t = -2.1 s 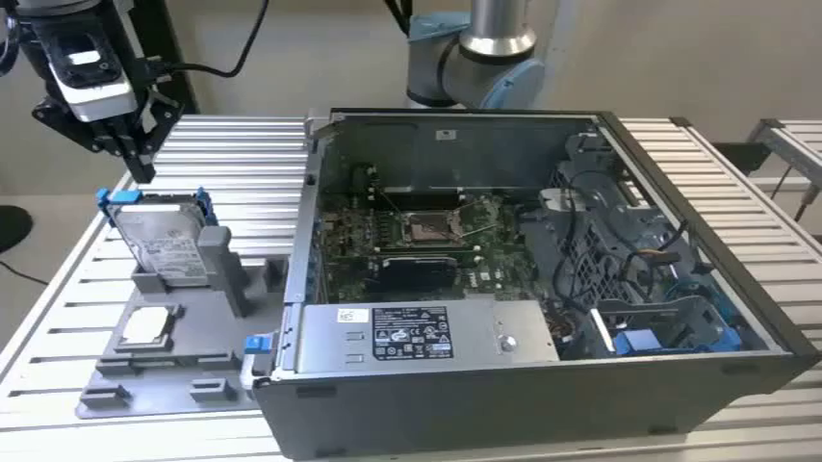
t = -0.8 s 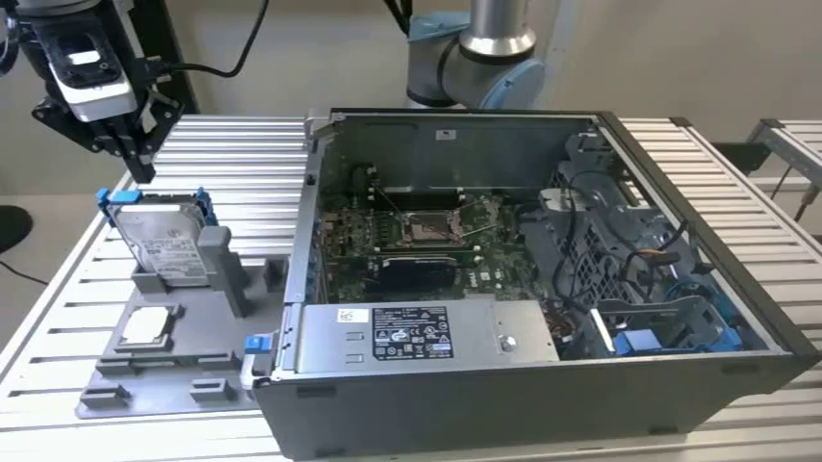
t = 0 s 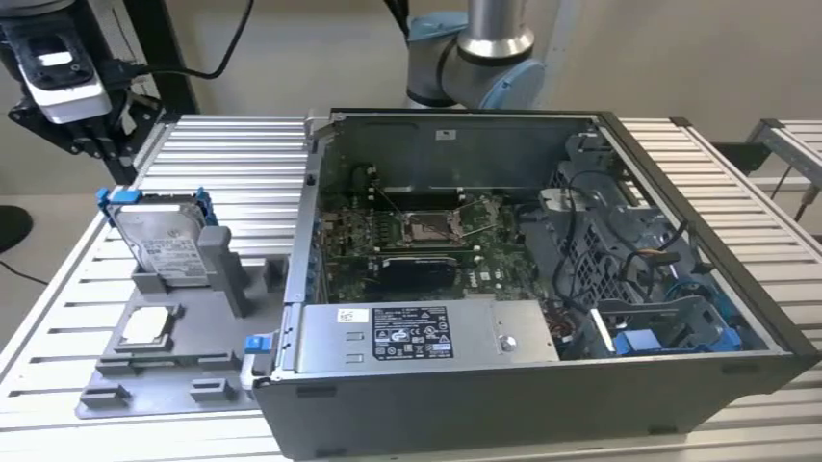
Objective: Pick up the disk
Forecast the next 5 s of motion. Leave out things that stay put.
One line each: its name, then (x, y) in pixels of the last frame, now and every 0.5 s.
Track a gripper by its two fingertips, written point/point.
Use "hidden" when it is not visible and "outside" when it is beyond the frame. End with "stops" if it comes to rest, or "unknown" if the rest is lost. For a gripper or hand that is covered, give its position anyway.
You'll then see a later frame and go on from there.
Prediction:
gripper: (130, 179)/(130, 179) (119, 183)/(119, 183) stops

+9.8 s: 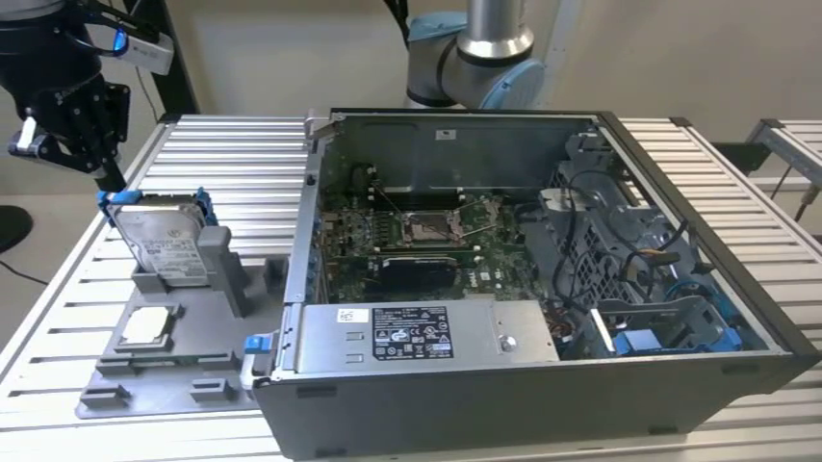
gripper: (113, 188)/(113, 188) (132, 154)/(82, 205) (131, 154)/(83, 205) (132, 157)/(88, 208) (133, 161)/(93, 212) (136, 166)/(100, 218) (139, 167)/(105, 218) (143, 167)/(112, 217) (145, 170)/(114, 220) (147, 177)/(117, 227) (150, 183)/(121, 233)

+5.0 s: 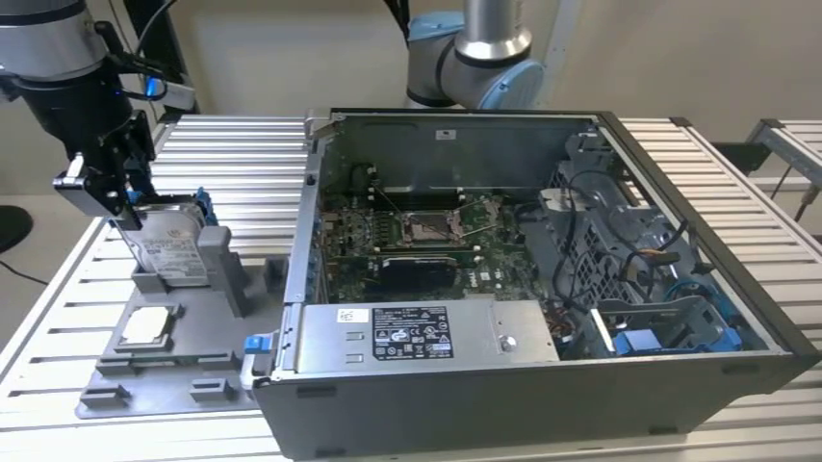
gripper: (150, 183)/(121, 233) (153, 189)/(124, 239) (156, 194)/(128, 244) (158, 197)/(130, 248) (159, 201)/(132, 251) (160, 203)/(134, 253) (161, 204)/(135, 255) (162, 206)/(136, 256) (163, 207)/(137, 258) (163, 208)/(137, 258) (161, 215)/(142, 254)

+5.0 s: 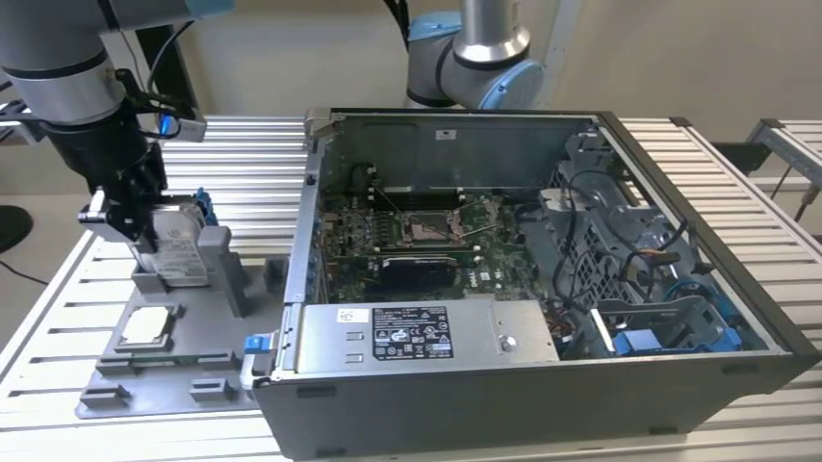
hard disk in blue caddy: (164, 240) (164, 238) (164, 237) (164, 237) (164, 237) (164, 236) (164, 235) (164, 233) (162, 224) (160, 214) (158, 204)
gripper: (161, 215)/(142, 254) (155, 239)/(155, 239) (155, 239)/(155, 239) (155, 239)/(155, 239) (155, 239)/(155, 239) (156, 237)/(156, 237) (156, 237)/(156, 237) (155, 235)/(155, 235) (151, 228)/(151, 228) (146, 217)/(146, 217) (139, 204)/(139, 204)

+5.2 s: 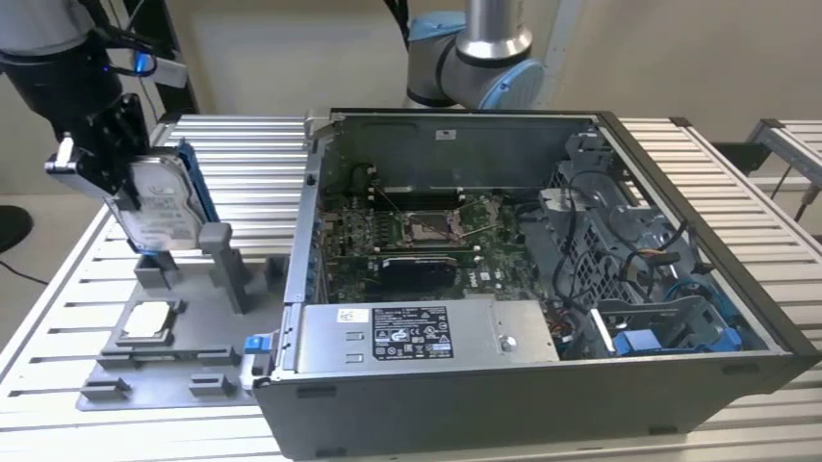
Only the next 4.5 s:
hard disk in blue caddy: (157, 200) (150, 184) (143, 166) (136, 148) (128, 128) (120, 108) (112, 88) (110, 81) (127, 80) (144, 81)
gripper: (135, 198)/(135, 198) (127, 182)/(127, 182) (118, 165)/(118, 165) (109, 147)/(109, 147) (99, 127)/(99, 127) (88, 106)/(88, 106) (76, 83)/(76, 83) (73, 77)/(73, 77) (87, 78)/(87, 78) (113, 78)/(113, 78)

